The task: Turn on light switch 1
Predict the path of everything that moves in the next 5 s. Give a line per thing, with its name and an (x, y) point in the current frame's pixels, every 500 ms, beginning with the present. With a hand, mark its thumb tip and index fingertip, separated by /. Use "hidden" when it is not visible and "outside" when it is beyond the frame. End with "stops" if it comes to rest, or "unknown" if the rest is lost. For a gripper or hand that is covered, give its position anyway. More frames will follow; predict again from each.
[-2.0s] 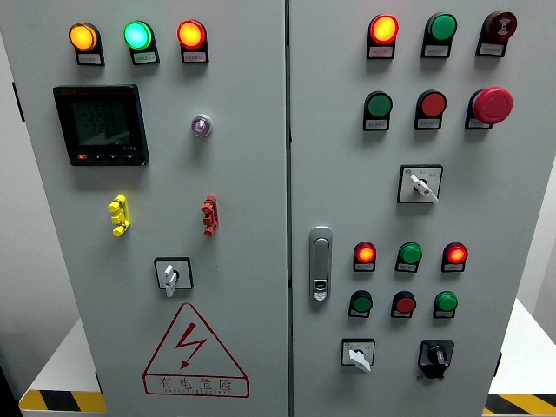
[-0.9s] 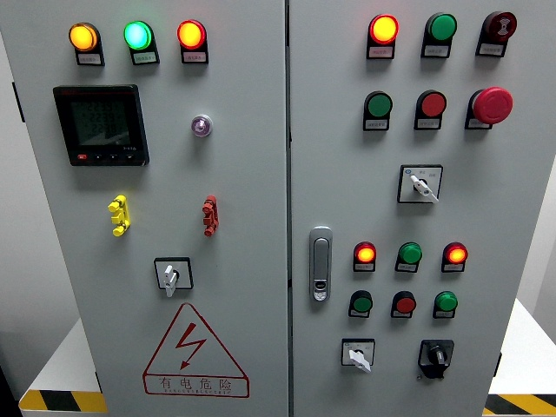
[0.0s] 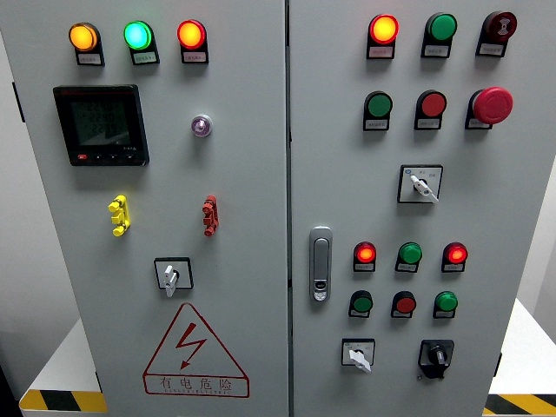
grey robot hand: outside outside outside (116, 415)/(129, 400) (141, 383)/(144, 357) (171, 355)/(163, 327) (180, 328)/(166, 307) (182, 310)/(167, 297) (180, 296)/(165, 289) (181, 285)/(166, 288) (183, 279)/(166, 284)

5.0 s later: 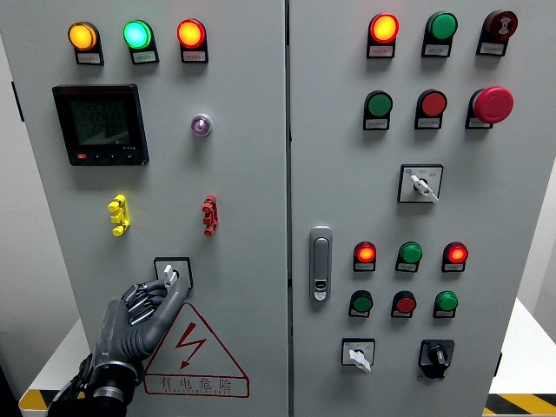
grey robot hand: (183, 279)/(166, 284) (180, 277)/(164, 284) (181, 275)/(164, 284) (179, 270)/(165, 282) (179, 271)/(164, 283) (179, 272)/(164, 284) (178, 271)/(164, 285) (174, 269)/(162, 282) stops

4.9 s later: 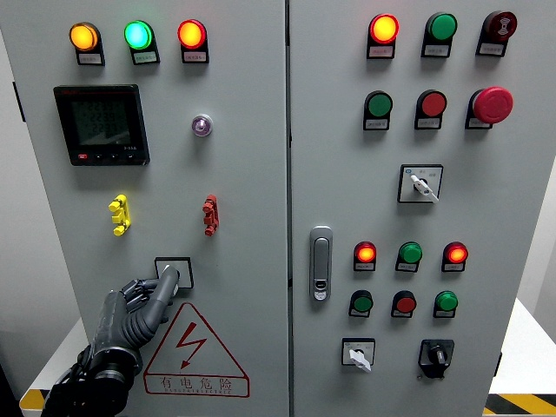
grey robot hand: (173, 269)/(162, 283) (173, 269)/(162, 283) (172, 269)/(162, 283) (172, 269)/(162, 282) (171, 270)/(162, 283) (170, 271)/(161, 284) (167, 270)/(160, 284) (168, 269)/(160, 284) (175, 269)/(162, 286) (178, 276)/(162, 294) (181, 293)/(166, 309)

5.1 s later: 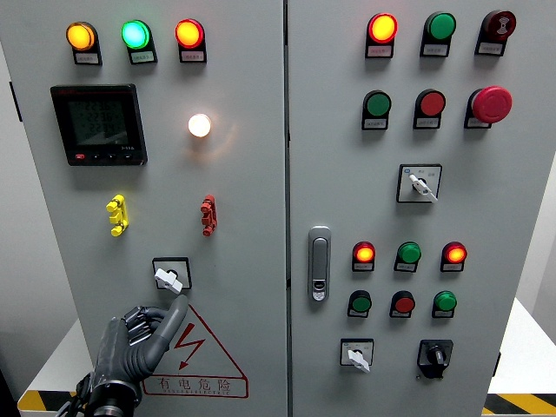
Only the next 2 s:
grey robot hand: (182, 298)/(168, 314) (174, 383)/(162, 394) outside outside outside

